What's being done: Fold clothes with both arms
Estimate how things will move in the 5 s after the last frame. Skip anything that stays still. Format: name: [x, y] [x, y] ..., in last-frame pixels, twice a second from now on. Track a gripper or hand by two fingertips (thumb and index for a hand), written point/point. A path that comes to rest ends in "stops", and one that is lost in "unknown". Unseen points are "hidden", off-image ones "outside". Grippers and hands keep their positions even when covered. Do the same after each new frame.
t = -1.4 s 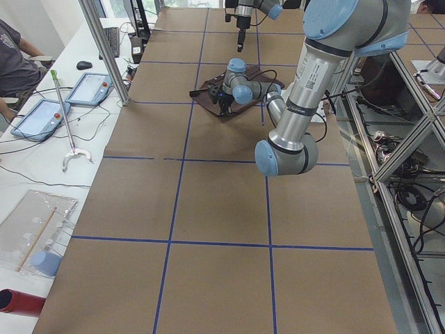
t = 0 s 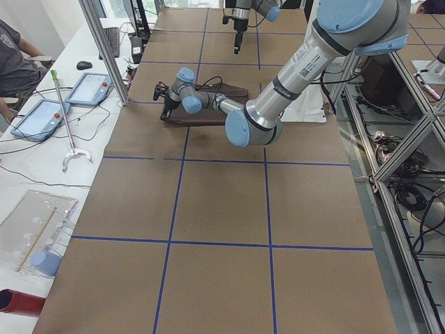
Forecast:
human hand on the left: [16, 114]/[14, 122] [16, 79]/[17, 85] [17, 44]/[20, 49] [15, 23]/[20, 27] [12, 16]/[15, 20] [11, 23]/[14, 27] [18, 64]/[18, 69] [24, 103]/[22, 109] stops
human hand on the right: [47, 60]/[53, 63] [35, 47]/[36, 50] [23, 34]/[20, 37] [15, 25]/[11, 26] [13, 21]/[9, 18] [16, 23]/[14, 19] [32, 42]/[34, 42] [47, 60]/[53, 63] stops
robot's left gripper: [163, 120]/[163, 119] [152, 121]/[155, 111] [160, 119]/[163, 107] [171, 116]/[175, 103] [174, 114]/[178, 101] [175, 114]/[178, 101] [175, 114]/[178, 101] [175, 114]/[178, 101] stops
robot's right gripper: [236, 55]/[238, 52] [232, 59]/[234, 56] [228, 70]/[229, 63] [233, 83]/[233, 75] [240, 91]/[240, 81] [240, 98]/[240, 87] [242, 99]/[242, 87] [242, 96]/[242, 85] [243, 90]/[243, 78] [243, 83]/[242, 71] [235, 81]/[234, 70]

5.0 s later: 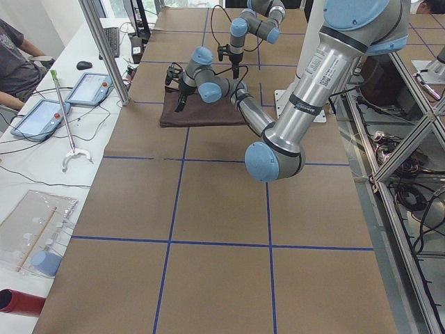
robot's left gripper: [177, 112]/[180, 98] [177, 112]/[180, 98] [177, 111]/[181, 97] [178, 111]/[181, 97] [178, 110]/[181, 96] [178, 109]/[181, 95] [180, 106]/[183, 92] [193, 114]/[194, 100] [235, 117]/[230, 104] [252, 121]/[245, 109] [251, 125]/[244, 114]
robot's right gripper: [235, 81]/[234, 70] [232, 92]/[231, 81] [237, 97]/[235, 86] [238, 96]/[236, 85] [238, 95]/[236, 84] [236, 90]/[235, 79] [234, 78]/[233, 67] [227, 67]/[226, 58] stops

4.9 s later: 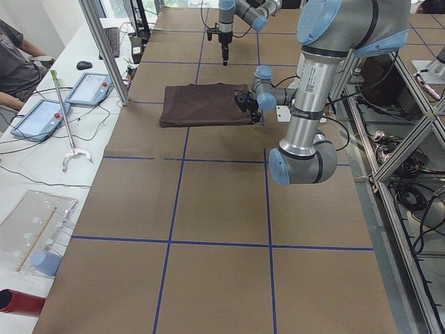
robot's left gripper: [252, 124]/[244, 113] [250, 125]/[244, 116] [249, 125]/[244, 118] [249, 124]/[245, 118] [249, 125]/[246, 119] [248, 121]/[248, 121] [247, 118]/[247, 118] stops
robot's right gripper: [225, 66]/[224, 59] [225, 66]/[224, 59] [225, 66]/[224, 58] [225, 65]/[224, 58] [225, 65]/[224, 58] [225, 65]/[224, 58] [225, 66]/[226, 59] [233, 77]/[238, 70] [240, 88]/[248, 82] [239, 92]/[248, 86] [239, 93]/[248, 87]

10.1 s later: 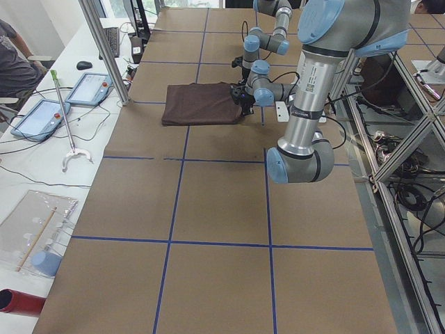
dark brown shirt: [207, 104] [207, 104] [207, 104] [208, 104] [217, 105] [225, 107] [221, 107] [214, 108] [211, 109] [208, 107] [206, 106]
human hand on the left: outside outside outside [27, 95]/[28, 100] [28, 93]/[31, 97] [30, 91]/[34, 93] stops
robot's left gripper: [243, 116]/[243, 116] [243, 116]/[243, 116] [243, 115]/[243, 115] [244, 113]/[244, 113] [257, 111]/[257, 111] [270, 107]/[270, 106] [252, 101]/[252, 101] [224, 103]/[224, 102] [214, 107]/[214, 106] [201, 111]/[200, 109] [171, 123]/[168, 111]
robot's right gripper: [244, 94]/[250, 90] [244, 94]/[248, 91] [246, 93]/[246, 93] [247, 90]/[247, 90] [252, 86]/[253, 85] [258, 85]/[258, 85] [244, 80]/[244, 80] [221, 80]/[221, 80] [205, 85]/[206, 85] [197, 87]/[197, 87] [176, 83]/[182, 79]

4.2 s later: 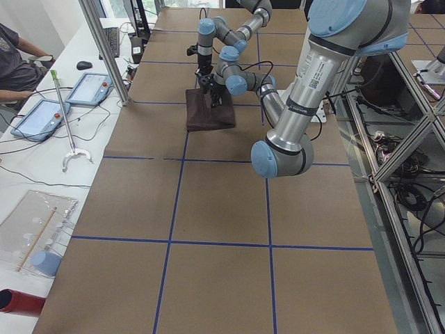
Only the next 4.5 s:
robot's left gripper: [212, 108]/[212, 108] [191, 115]/[189, 110] [167, 124]/[164, 111] [156, 133]/[157, 119] [145, 169]/[154, 153] [156, 212]/[175, 195] [166, 242]/[183, 222] [180, 242]/[193, 220] [182, 235]/[194, 213] [181, 233]/[194, 211]
robot's right gripper: [204, 85]/[204, 85] [190, 87]/[191, 86] [171, 80]/[179, 75] [167, 54]/[174, 47] [185, 19]/[186, 12] [212, 2]/outside outside [222, 1]/outside [224, 3]/outside [226, 5]/outside

